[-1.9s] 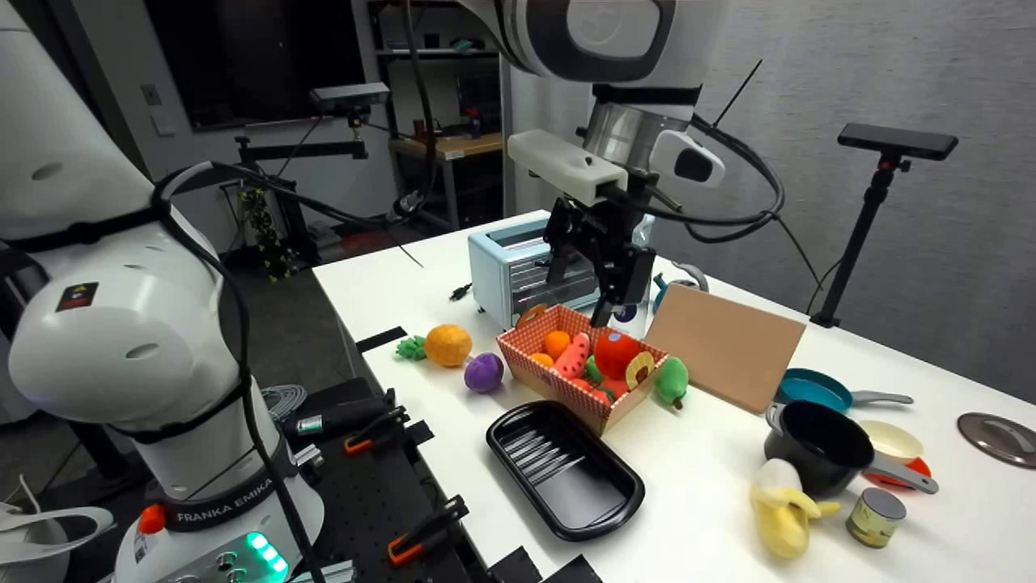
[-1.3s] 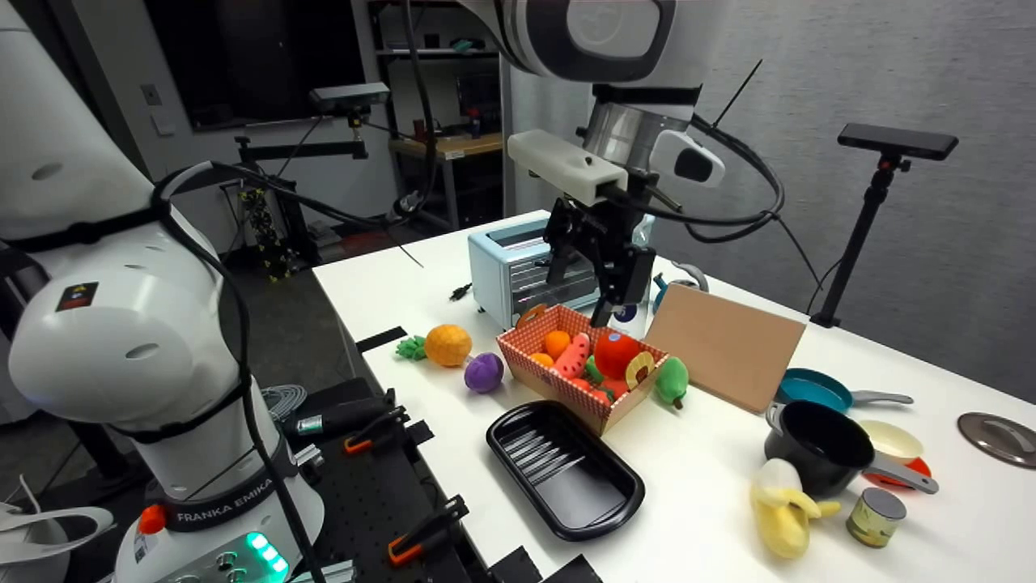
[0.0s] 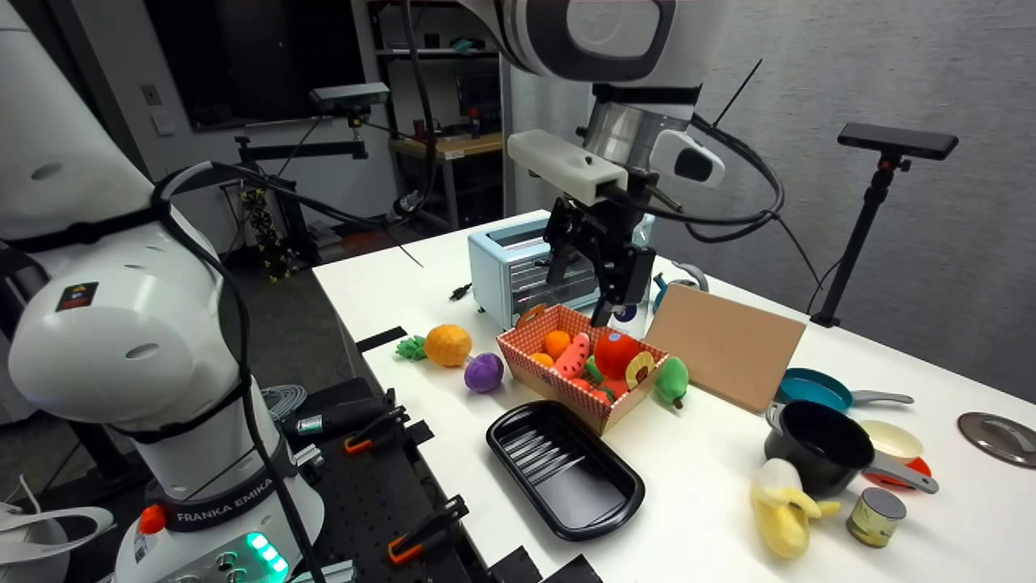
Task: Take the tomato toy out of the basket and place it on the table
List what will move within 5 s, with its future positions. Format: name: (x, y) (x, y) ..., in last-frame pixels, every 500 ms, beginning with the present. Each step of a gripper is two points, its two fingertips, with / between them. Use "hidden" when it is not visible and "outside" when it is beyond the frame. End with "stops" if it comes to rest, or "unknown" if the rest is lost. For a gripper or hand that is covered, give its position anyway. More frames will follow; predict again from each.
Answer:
gripper: (597, 325)/(556, 287) (596, 326)/(555, 287) (599, 325)/(558, 287) (615, 324)/(576, 287) (622, 326)/(587, 290) stops

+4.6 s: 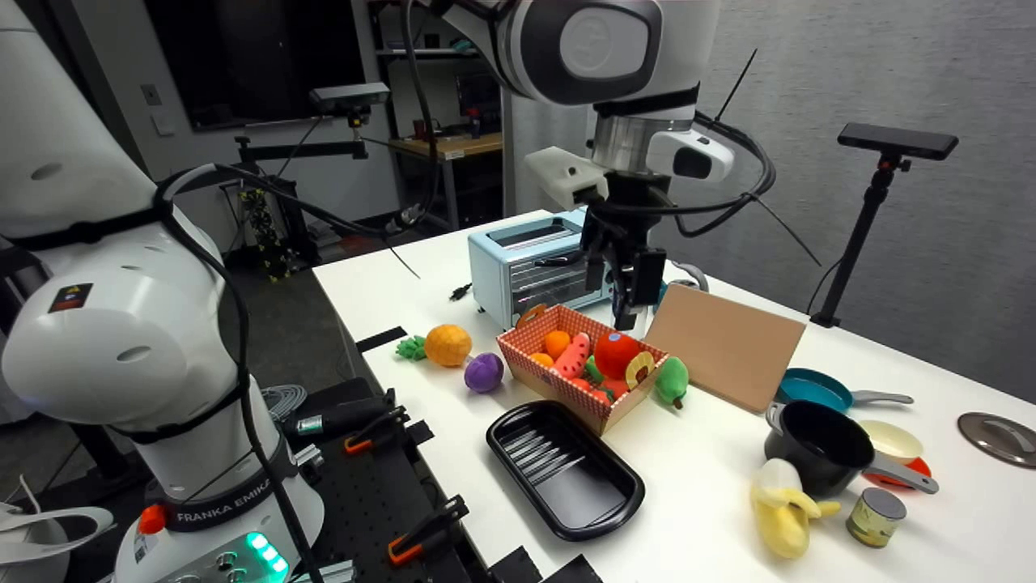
red tomato toy: (617, 355) (617, 355) (617, 355) (618, 355) (620, 355) (622, 355) (624, 356) (625, 362) (615, 361) (596, 352) (578, 343)
gripper: (624, 328)/(594, 292) (623, 329)/(594, 294) (559, 352)/(533, 325) (549, 354)/(523, 332) (587, 351)/(559, 329) (610, 358)/(583, 335) (641, 359)/(614, 333) (639, 366)/(618, 344) (634, 366)/(627, 358) (629, 357)/(626, 353) (592, 336)/(589, 331)

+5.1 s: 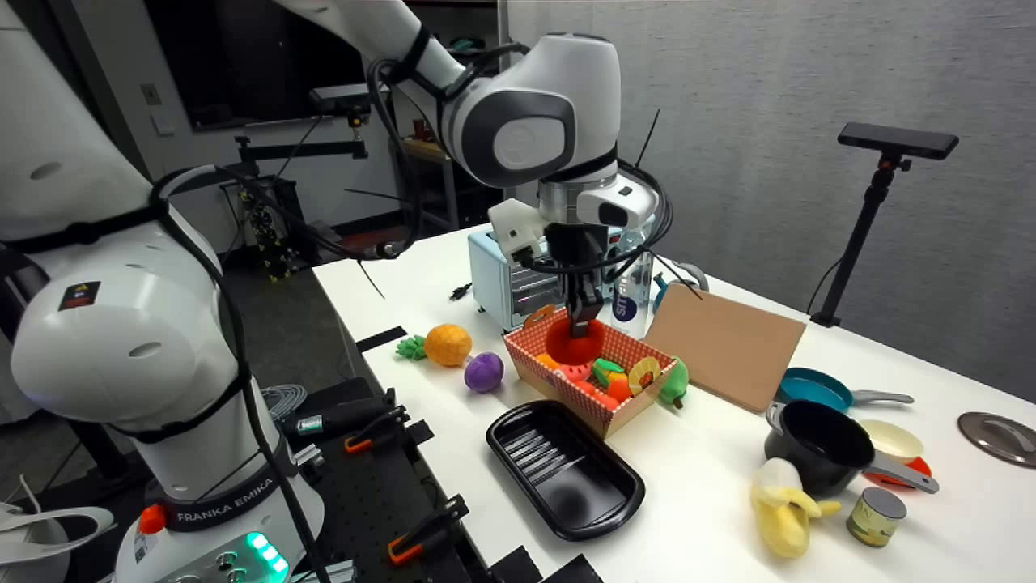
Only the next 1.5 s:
red tomato toy: (573, 340) (511, 371) (476, 411) (461, 424)
gripper: (579, 335)/(576, 330) (508, 353)/(504, 337) (466, 347)/(460, 314) (445, 347)/(441, 313)

